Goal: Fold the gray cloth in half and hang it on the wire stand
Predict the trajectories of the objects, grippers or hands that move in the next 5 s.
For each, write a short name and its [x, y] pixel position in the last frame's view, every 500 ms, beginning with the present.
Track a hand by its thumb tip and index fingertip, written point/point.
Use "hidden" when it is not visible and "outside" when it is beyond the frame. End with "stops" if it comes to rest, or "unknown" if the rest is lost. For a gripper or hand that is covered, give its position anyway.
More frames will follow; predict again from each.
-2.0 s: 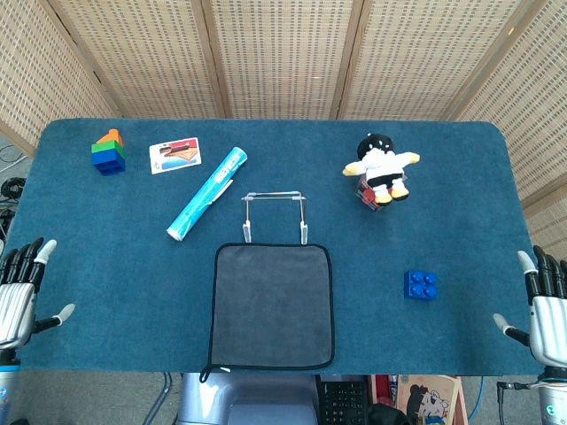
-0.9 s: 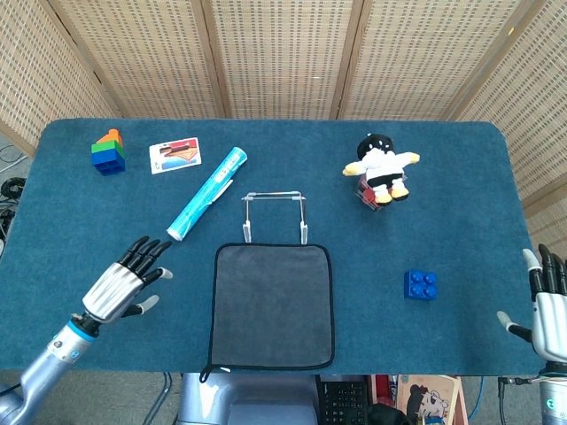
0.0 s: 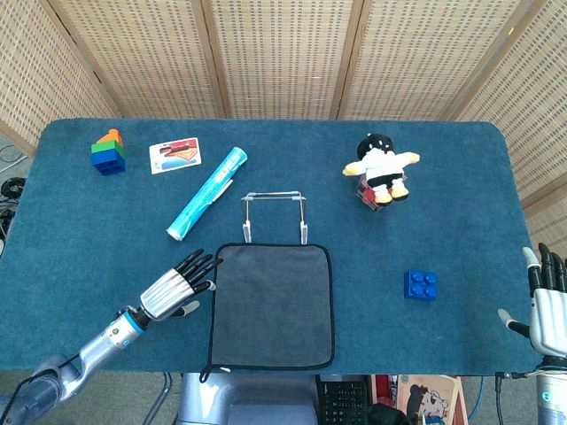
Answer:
gray and blue cloth: [272, 306] [272, 306] [272, 306] [273, 306] [274, 306] [277, 306] [284, 306] [292, 305] [298, 305] stops
left robot hand: [198, 304]/[214, 289] [209, 301]/[224, 288] [214, 300]/[229, 290] [217, 298]/[230, 290] [219, 299]/[226, 294] [231, 297]/[239, 291] [259, 294]/[267, 288] [292, 294]/[299, 289] [309, 295]/[316, 291] [318, 298]/[331, 289] [316, 296]/[355, 272]
right robot hand: [500, 311]/[524, 248] [504, 310]/[532, 248] [506, 310]/[534, 248] [506, 310]/[534, 248] [505, 311]/[532, 249] [506, 310]/[534, 248] [511, 309]/[541, 247] [514, 309]/[545, 247] [515, 309]/[547, 247] stops

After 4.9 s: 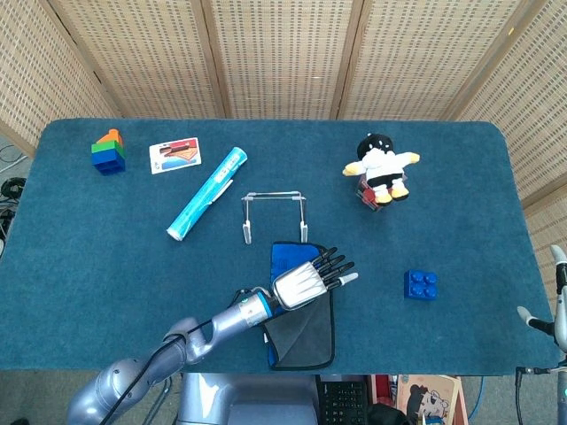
left robot hand: [317, 299]/[356, 275] [310, 282]/[350, 258] [248, 287]/[274, 270] [243, 321]/[267, 305] [255, 337]/[276, 327] [265, 338]/[281, 330] [276, 335]/[288, 332] [284, 338]/[294, 336] [309, 347]/[317, 345] [326, 349]/[350, 341] [324, 340]/[367, 318]
right robot hand: [519, 308]/[552, 246] [516, 309]/[547, 247] [510, 310]/[540, 248] [509, 310]/[537, 248] [514, 309]/[545, 248] [516, 309]/[547, 247] [515, 309]/[547, 247] [515, 309]/[546, 247] [514, 308]/[544, 246] [507, 310]/[531, 247] [506, 311]/[529, 247]

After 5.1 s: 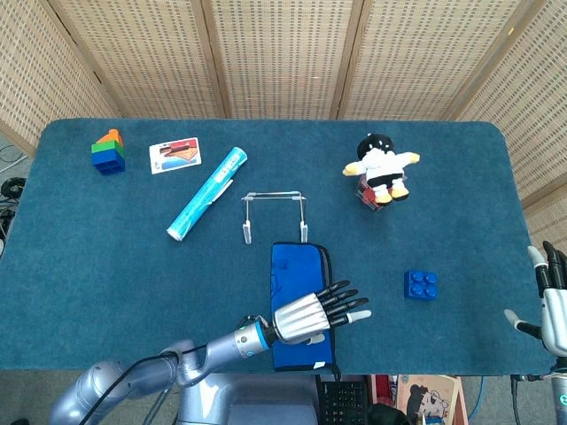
left robot hand: [323, 337]/[369, 313] [291, 295]/[324, 258] [276, 279]/[297, 247] [283, 271]/[300, 243] [283, 263]/[295, 236] [283, 258]/[294, 230] [281, 258]/[288, 234] [280, 258]/[284, 237] [280, 258]/[283, 242] [280, 258]/[283, 243] [279, 260]/[281, 248]

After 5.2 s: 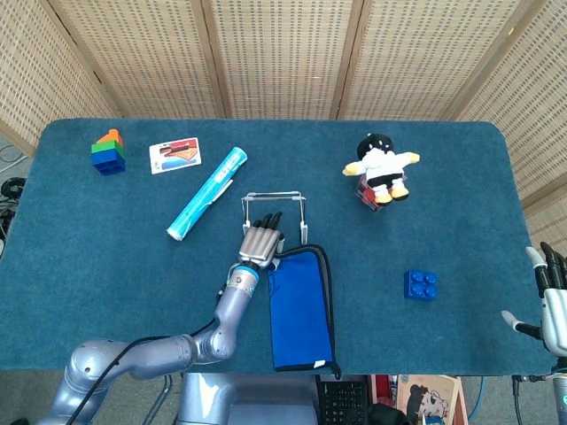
gray and blue cloth: [302, 308] [302, 310] [302, 313] [302, 317] [303, 310] [309, 289] [318, 255] [322, 204] [322, 140] [307, 108] [299, 155]
left robot hand: [278, 260]/[280, 251] [279, 265]/[280, 256] [277, 273]/[279, 264] [277, 281]/[279, 271] [283, 275]/[286, 265] [292, 259]/[297, 247] [303, 232]/[309, 217] [309, 179]/[315, 162] [307, 103]/[308, 85] [291, 82]/[291, 64] [282, 125]/[282, 110]

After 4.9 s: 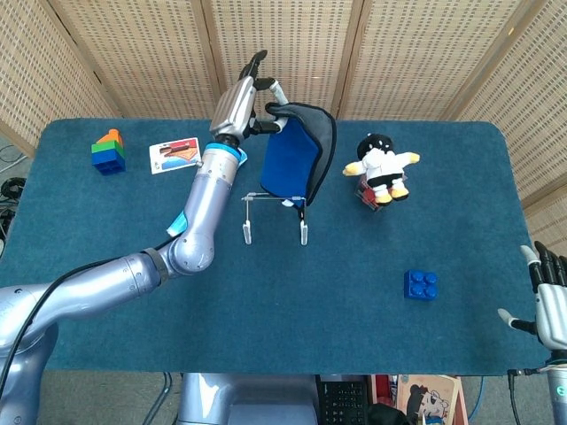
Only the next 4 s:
gray and blue cloth: [299, 152] [292, 167] [275, 185] [270, 201] [271, 215] stops
left robot hand: [284, 120]/[284, 104] [268, 149]/[268, 133] [242, 178]/[242, 161] [236, 204]/[237, 186] [241, 230]/[244, 193] [241, 244]/[248, 179] [222, 251]/[230, 181] [170, 256]/[171, 184] [106, 277]/[95, 206]
right robot hand: [499, 310]/[522, 246] [498, 311]/[521, 246] [497, 312]/[520, 247] [496, 313]/[518, 248] [497, 313]/[519, 248] [496, 313]/[518, 248] [493, 314]/[514, 249] [488, 317]/[507, 252] [485, 321]/[502, 255]

